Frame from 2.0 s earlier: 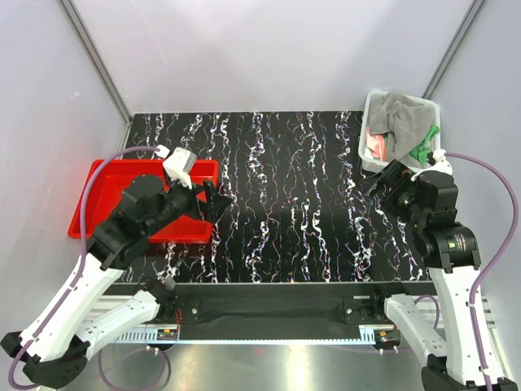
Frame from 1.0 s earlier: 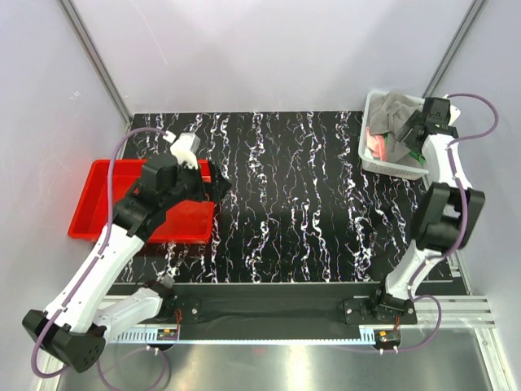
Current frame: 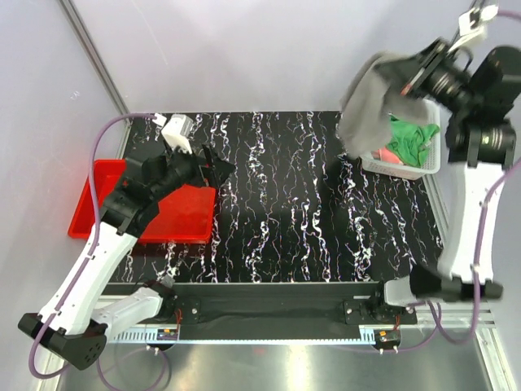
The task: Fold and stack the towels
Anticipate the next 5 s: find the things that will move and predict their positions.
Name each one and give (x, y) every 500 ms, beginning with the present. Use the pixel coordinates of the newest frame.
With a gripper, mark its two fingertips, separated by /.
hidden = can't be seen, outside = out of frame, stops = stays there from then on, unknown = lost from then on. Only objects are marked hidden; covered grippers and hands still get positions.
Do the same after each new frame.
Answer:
grey towel: (376, 104) (325, 186) (309, 210) (308, 210) (306, 210) (294, 217) (298, 237) (297, 232) stops
robot's left gripper: (208, 161)/(235, 165) (200, 182)/(227, 185) (248, 199)/(268, 202) (267, 205)/(286, 206) (272, 209)/(272, 209) (215, 186)/(230, 184) (237, 177)/(254, 180) (252, 188)/(264, 201) (244, 182)/(259, 190) (246, 190)/(258, 194) (250, 190)/(259, 192)
robot's right gripper: (376, 67)/(376, 67) (299, 236)/(307, 240) (351, 182)/(359, 186) (345, 215)/(354, 221) (337, 211)/(337, 211) (272, 212)/(272, 212) (325, 196)/(325, 196) (327, 195)/(327, 195) stops

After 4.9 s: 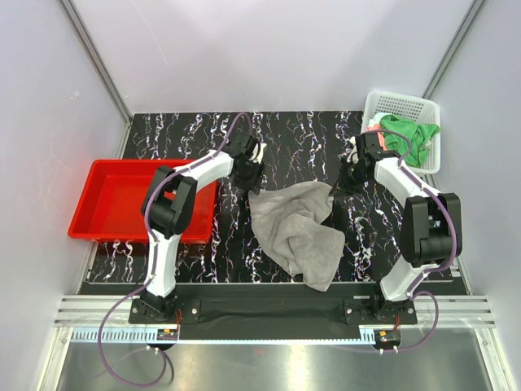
grey towel: (297, 231) (297, 231) (292, 149) (285, 149) (295, 172) (297, 183) (294, 173) (298, 159) (309, 168) (348, 229) (338, 256)
robot's left gripper: (249, 191)/(259, 193) (255, 190)/(255, 190) (235, 110)/(235, 110) (220, 100)/(220, 100) (200, 88)/(200, 88) (229, 66)/(229, 66) (242, 83)/(242, 83) (238, 86)/(238, 86) (160, 84)/(160, 84) (205, 101)/(213, 107) (267, 181)/(281, 189)
robot's right gripper: (331, 195)/(331, 195) (331, 194)/(331, 194) (339, 111)/(339, 111) (363, 114)/(363, 114) (410, 105)/(410, 105) (357, 65)/(357, 65) (341, 87)/(341, 87) (350, 84)/(350, 84) (423, 144)/(423, 144) (392, 112)/(392, 112) (336, 149)/(336, 149)

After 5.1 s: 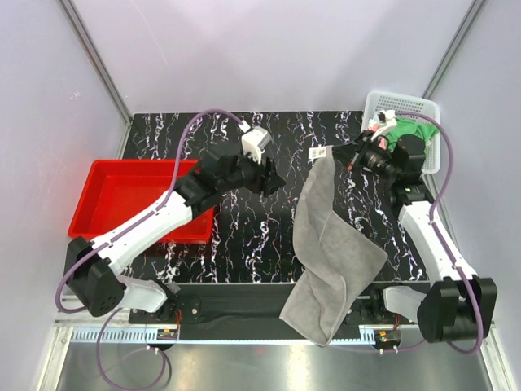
grey towel: (331, 260) (331, 256) (330, 254) (326, 253) (322, 253) (322, 252) (322, 249) (325, 249) (326, 249) (320, 225) (297, 121)
robot's left gripper: (271, 173)/(285, 182) (278, 170)/(292, 179) (291, 185)/(303, 193) (243, 180)/(260, 181) (239, 155)/(256, 156) (240, 165)/(257, 166) (242, 167)/(258, 168) (254, 165)/(270, 165) (268, 166)/(272, 165) (264, 141)/(264, 141) (224, 52)/(224, 52)
robot's right gripper: (327, 150)/(327, 150) (312, 140)/(312, 140) (307, 143)/(308, 142) (315, 151)/(332, 154) (327, 189)/(338, 193) (328, 193)/(331, 194) (332, 183)/(332, 183) (343, 185)/(343, 185) (344, 186)/(344, 186) (344, 145)/(344, 145) (383, 72)/(383, 72)

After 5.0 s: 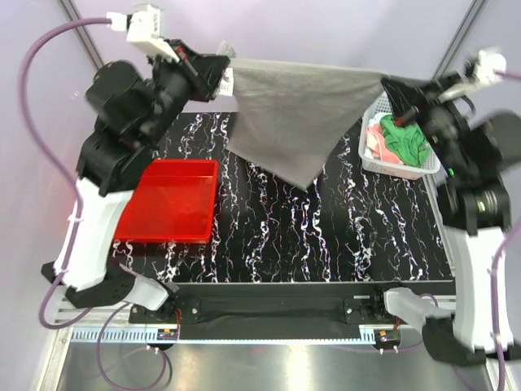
grey towel: (296, 114) (306, 143) (305, 167) (282, 163) (285, 145) (284, 160) (282, 175) (282, 186) (282, 188) (285, 191) (295, 193)
robot's left gripper: (224, 55)/(224, 55) (234, 98)/(234, 98) (244, 51)/(244, 51) (241, 42)/(241, 42) (248, 54)/(248, 54) (248, 113)/(248, 113) (241, 140)/(241, 140) (244, 180)/(244, 180) (229, 196)/(242, 196) (232, 188)/(246, 189) (235, 200)/(248, 200)
robot's right gripper: (387, 76)/(387, 76) (418, 112)/(418, 112) (425, 59)/(425, 59) (343, 62)/(343, 62) (343, 53)/(343, 53) (333, 117)/(333, 117) (334, 143)/(334, 143) (335, 188)/(335, 188) (336, 200)/(343, 203) (304, 204)/(311, 207) (326, 210)/(333, 213)

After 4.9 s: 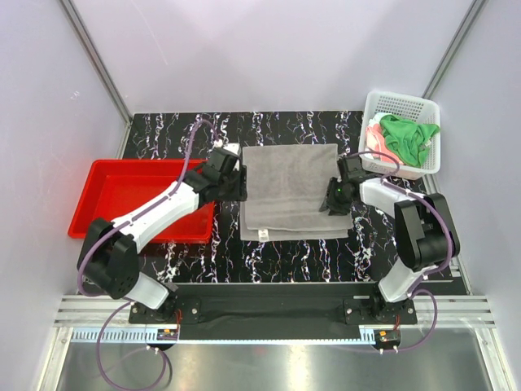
grey towel: (294, 193) (299, 195) (299, 195) (299, 195) (298, 195) (296, 197) (295, 202) (294, 205) (293, 208) (293, 209) (293, 215)
robot's left gripper: (233, 195)/(247, 196) (248, 221)/(261, 221) (250, 233)/(262, 232) (256, 235)/(256, 235) (255, 221)/(255, 221) (245, 235)/(245, 235) (247, 240)/(247, 240) (246, 242)/(246, 242) (249, 256)/(249, 256) (250, 240)/(250, 240) (247, 262)/(247, 262)
robot's right gripper: (322, 210)/(329, 213) (342, 195)/(352, 200) (352, 221)/(362, 227) (351, 221)/(357, 226) (355, 220)/(355, 220) (349, 232)/(349, 232) (350, 229)/(350, 229) (353, 228)/(353, 228) (351, 238)/(351, 238) (359, 216)/(359, 216) (358, 243)/(358, 243)

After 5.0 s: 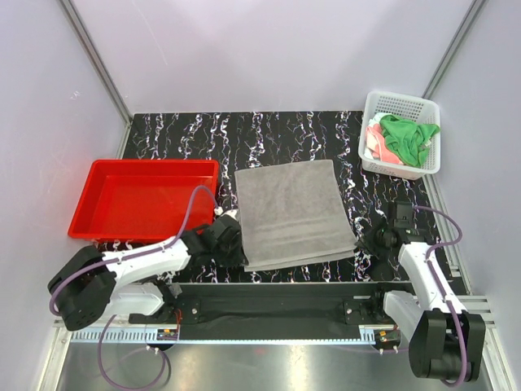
robot's left gripper: (247, 262)/(247, 262) (243, 262)/(243, 262) (243, 264)/(243, 264) (239, 255)/(253, 255) (230, 166)/(246, 166) (234, 164)/(247, 169) (235, 165)/(246, 170) (235, 174)/(245, 180) (235, 172)/(243, 177) (240, 174)/(240, 174) (241, 171)/(241, 171)
robot's right gripper: (358, 245)/(358, 245) (357, 249)/(357, 249) (354, 247)/(357, 251) (354, 236)/(356, 240) (351, 229)/(356, 236) (341, 147)/(350, 150) (325, 153)/(332, 150) (320, 160)/(325, 155) (321, 168)/(324, 164) (325, 165)/(325, 165) (325, 163)/(325, 163)

